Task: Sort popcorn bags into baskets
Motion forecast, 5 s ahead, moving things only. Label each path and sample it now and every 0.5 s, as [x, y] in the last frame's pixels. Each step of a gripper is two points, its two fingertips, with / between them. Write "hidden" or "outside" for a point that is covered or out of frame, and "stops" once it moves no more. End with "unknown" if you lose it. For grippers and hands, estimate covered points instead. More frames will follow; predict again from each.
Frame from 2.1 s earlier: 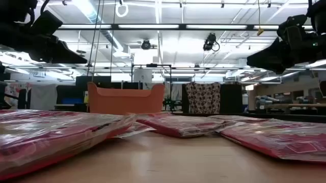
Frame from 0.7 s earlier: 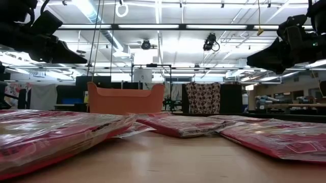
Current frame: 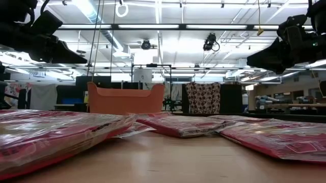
red popcorn bag: [179, 119] [179, 119] [179, 119] [179, 119] [179, 119] [179, 119] [179, 119] [179, 119] [180, 119] [152, 94] [138, 54]
robot's left gripper: [87, 62]/[87, 62] [87, 62]/[87, 62] [88, 56]/[88, 56] [87, 15]/[86, 14] outside [108, 22]/[107, 17] [113, 33]/[111, 24] [113, 34]/[111, 25] [113, 33]/[111, 25] [113, 34]/[111, 26] [112, 39]/[111, 32]
robot's right gripper: [247, 60]/[247, 64] [247, 60]/[247, 64] [246, 34]/[246, 38] [244, 29]/[242, 36] [237, 65]/[235, 68] [232, 90]/[229, 89] [214, 109]/[207, 103] [212, 127]/[203, 119] [203, 121]/[203, 120] [165, 71]/[165, 71] [135, 29]/[135, 29]

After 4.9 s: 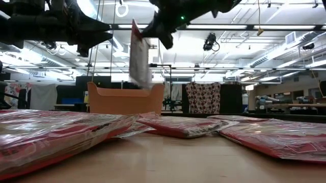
red popcorn bag: [140, 56] [132, 48] [110, 70] [115, 70] [111, 68] [121, 78] [122, 77] [134, 82] [122, 90] [126, 94] hidden
robot's left gripper: [113, 36]/[111, 28] [110, 56]/[109, 48] [112, 47]/[112, 40] [112, 46]/[113, 40] [112, 41]/[113, 35] [112, 38]/[113, 31] [112, 38]/[113, 32] [112, 40]/[113, 34] [112, 44]/[113, 39] [111, 46]/[113, 41] [111, 47]/[113, 42]
robot's right gripper: [139, 34]/[139, 34] [127, 30]/[128, 29] [113, 51]/[113, 51] [120, 54]/[120, 53] [118, 49]/[118, 49] [124, 64]/[124, 63] [127, 63]/[127, 62] [130, 65]/[130, 65] [132, 76]/[132, 76] [129, 74]/[129, 74] [147, 89]/[147, 89]

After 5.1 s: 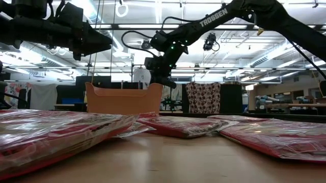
red popcorn bag: [183, 126] [183, 126] [183, 126] [182, 126] [180, 126] [178, 125] [175, 124] [173, 124] [171, 123] [168, 123] [164, 122]
robot's left gripper: [111, 47]/[113, 42] [110, 47]/[112, 44] [108, 33]/[111, 29] [112, 29]/[112, 22] [112, 33]/[109, 25] [112, 33]/[109, 26] [112, 35]/[109, 27] [112, 46]/[110, 40] [112, 46]/[110, 40] [112, 46]/[110, 40] [112, 50]/[109, 44]
robot's right gripper: [149, 90]/[148, 89] [143, 81]/[142, 78] [134, 69]/[134, 69] [140, 87]/[140, 88] [148, 110]/[148, 111] [158, 120]/[157, 120] [149, 102]/[149, 102] [158, 99]/[159, 100] [157, 113]/[163, 115] [157, 122]/[159, 122] [145, 97]/[145, 97]

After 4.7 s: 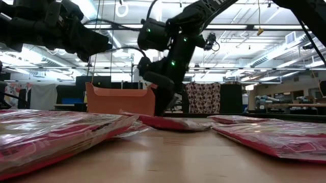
red popcorn bag: [167, 123] [162, 122] [161, 121] [162, 122] [167, 122] [172, 117] [163, 107] [158, 100] [158, 97] [157, 92] [151, 84]
robot's left gripper: [112, 46]/[110, 40] [111, 58]/[110, 53] [110, 62]/[108, 57] [110, 62]/[108, 57] [110, 62]/[108, 57] [110, 62]/[108, 57] [110, 62]/[108, 57] [113, 85]/[113, 79] [127, 93]/[134, 82] [137, 95]/[145, 87] [139, 92]/[145, 86]
robot's right gripper: [154, 118]/[154, 118] [142, 83]/[142, 83] [122, 85]/[124, 84] [110, 95]/[119, 94] [126, 122]/[129, 117] [132, 120]/[133, 120] [126, 87]/[126, 87] [128, 73]/[128, 73] [131, 68]/[131, 68] [131, 65]/[131, 65] [129, 48]/[129, 48]

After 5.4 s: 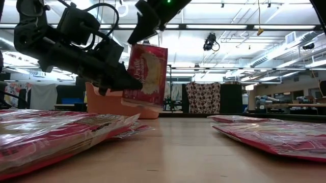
red popcorn bag: [146, 77] [138, 68] [130, 60] [126, 76] [123, 91] hidden hidden hidden hidden hidden hidden
robot's left gripper: [142, 87]/[142, 87] [134, 82]/[134, 81] [118, 66]/[119, 66] [119, 69]/[120, 69] [107, 97]/[106, 98] [123, 87]/[123, 91] [117, 80]/[111, 79] [95, 86]/[84, 92] [87, 105]/[76, 113] [85, 114]/[74, 123] [85, 120]/[85, 121]
robot's right gripper: [130, 42]/[131, 42] [158, 27]/[161, 29] [180, 44]/[183, 46] [192, 48]/[194, 52] [197, 54]/[199, 60] [195, 56]/[198, 60] [187, 53]/[188, 55] [187, 50]/[187, 53] [187, 45]/[186, 49] stops

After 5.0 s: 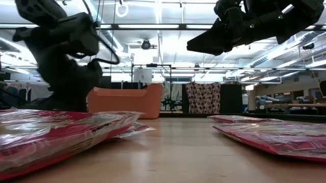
red popcorn bag: [102, 119] [125, 91] [138, 66] hidden hidden hidden hidden hidden hidden hidden hidden
red popcorn bag: [91, 129] [91, 129] [91, 129] [91, 129] [91, 129] [91, 129] [91, 129] [89, 129] [84, 113] [91, 89] [112, 69]
red popcorn bag: [45, 139] [45, 139] [45, 139] [45, 139] [45, 139] [45, 139] [45, 139] [44, 140] [37, 144] [32, 148] [32, 148]
robot's left gripper: [86, 119]/[86, 120] [108, 84]/[108, 84] [124, 56]/[124, 56] [121, 76]/[121, 76] [126, 76]/[124, 74] [118, 65]/[112, 58] [131, 103]/[123, 96] [107, 129]/[95, 120] [73, 126]/[72, 125] [106, 73]/[106, 73] [131, 58]/[131, 58]
robot's right gripper: [187, 44]/[186, 48] [187, 45]/[186, 48] [187, 45]/[186, 48] [187, 45]/[186, 48] [187, 48]/[187, 51] [188, 46]/[187, 50] [190, 53]/[188, 56] [194, 52]/[192, 54] [193, 51]/[192, 53] [192, 50]/[191, 52] [191, 47]/[191, 50]

